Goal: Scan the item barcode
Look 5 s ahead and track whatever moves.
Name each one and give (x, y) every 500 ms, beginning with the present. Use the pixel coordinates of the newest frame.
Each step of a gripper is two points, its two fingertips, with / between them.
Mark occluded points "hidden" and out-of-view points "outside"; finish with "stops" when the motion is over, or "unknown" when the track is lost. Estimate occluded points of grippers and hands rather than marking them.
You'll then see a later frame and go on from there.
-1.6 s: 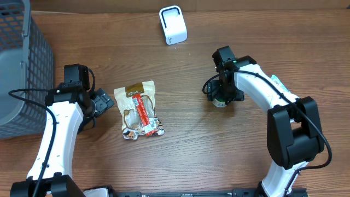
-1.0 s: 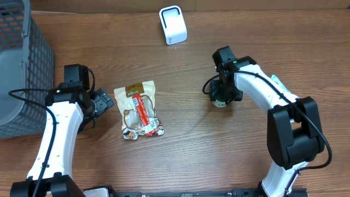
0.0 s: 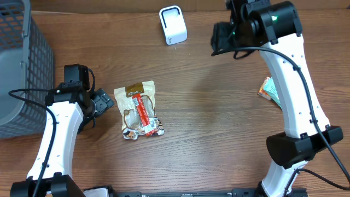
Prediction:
small jar with green lid: hidden hidden (179, 5) (175, 3) (174, 4) (174, 5) (191, 5) (219, 20) (241, 76) (244, 87) (249, 89)
robot's right gripper: (213, 36)/(232, 37) (193, 2)/(210, 3) (171, 15)/(185, 14) (167, 2)/(181, 1) (168, 8)/(182, 7) (168, 8)/(182, 7) (170, 2)/(184, 1) (224, 34)/(242, 36) (233, 77)/(249, 80) (237, 86)/(253, 89) (238, 89)/(257, 91)

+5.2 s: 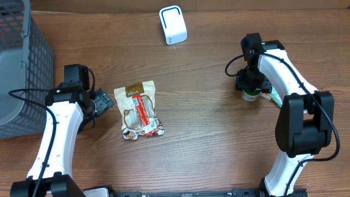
red stick packet: (143, 114) (143, 114) (143, 114) (143, 114) hidden hidden hidden hidden hidden hidden (167, 69)
robot's right gripper: (243, 90)/(263, 92) (248, 88)/(274, 89) (220, 78)/(238, 81) (175, 93)/(194, 92) (147, 119)/(157, 116) (143, 129)/(150, 125) (144, 127)/(152, 123) (144, 128)/(152, 125) (149, 129)/(151, 128) (157, 119)/(157, 119) (176, 80)/(176, 80)

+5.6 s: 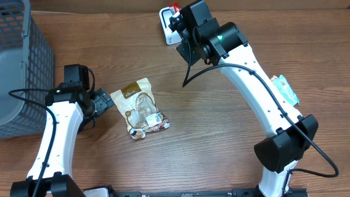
red stick packet: (182, 25) (184, 18) (187, 14) (189, 17) (186, 21) (183, 25) (193, 23) (214, 17) (262, 46) (280, 78) (279, 89)
robot's right gripper: (189, 44)/(189, 44) (192, 28)/(192, 28) (196, 23)/(196, 23) (200, 29)/(200, 29) (199, 31)/(199, 31) (195, 36)/(195, 36) (193, 39)/(193, 39) (220, 36)/(220, 36) (275, 65)/(275, 65) (281, 84)/(281, 84) (283, 103)/(283, 103)

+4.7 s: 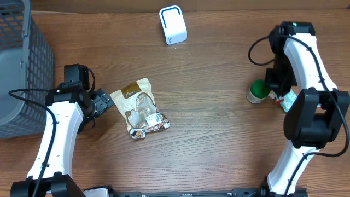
red stick packet: (279, 88) (278, 90) (273, 95) (265, 104) (262, 107) stops
beige snack pouch with clear window: (140, 108) (140, 108) (140, 108) (140, 108) (140, 108) (140, 108) (140, 108) (140, 108) (154, 106) (180, 101) (178, 101)
robot's right gripper: (281, 98)/(281, 98) (281, 101)/(281, 101) (269, 100)/(273, 100) (270, 98)/(282, 99) (239, 71)/(249, 73) (147, 87)/(156, 83) (127, 105)/(137, 98) (135, 107)/(145, 100) (157, 103)/(167, 100) (191, 97)/(204, 98) (197, 113)/(200, 114)

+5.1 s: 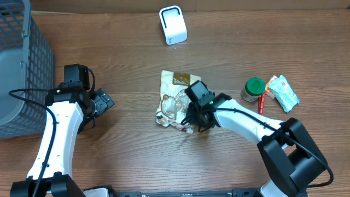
beige snack pouch with clear window: (178, 101) (172, 108) (172, 108) (172, 108) (172, 108) (172, 108) (173, 108) (174, 108) (174, 107) (173, 108) (171, 108)
robot's left gripper: (83, 123)/(105, 105) (83, 123)/(105, 105) (83, 123)/(105, 105) (90, 113)/(107, 97) (126, 107)/(140, 103) (134, 117)/(149, 114) (140, 120)/(153, 117) stops
robot's right gripper: (192, 119)/(195, 120) (154, 135)/(158, 135) (172, 111)/(187, 111) (184, 101)/(200, 101) (183, 103)/(203, 101) (182, 104)/(202, 101) (182, 105)/(201, 102) (179, 103)/(199, 99) (178, 106)/(197, 100) (175, 109)/(194, 104) (172, 111)/(186, 109)

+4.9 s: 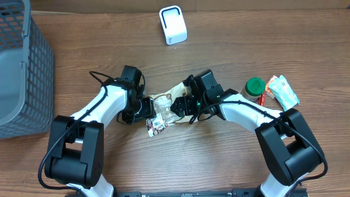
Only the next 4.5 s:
beige snack pouch with clear window: (171, 108) (169, 108) (167, 109) (165, 111) (163, 113) (162, 113) (160, 87) (161, 27) hidden hidden
robot's left gripper: (140, 120)/(153, 117) (139, 120)/(153, 117) (137, 120)/(152, 117) (135, 118)/(147, 117) (111, 104)/(122, 101) (88, 107)/(112, 98) stops
robot's right gripper: (172, 110)/(188, 107) (170, 113)/(179, 112) (172, 113)/(176, 112) (172, 115)/(177, 115) (172, 116)/(175, 116) (171, 117)/(175, 116) (171, 91)/(175, 90) (178, 22)/(183, 16) outside outside

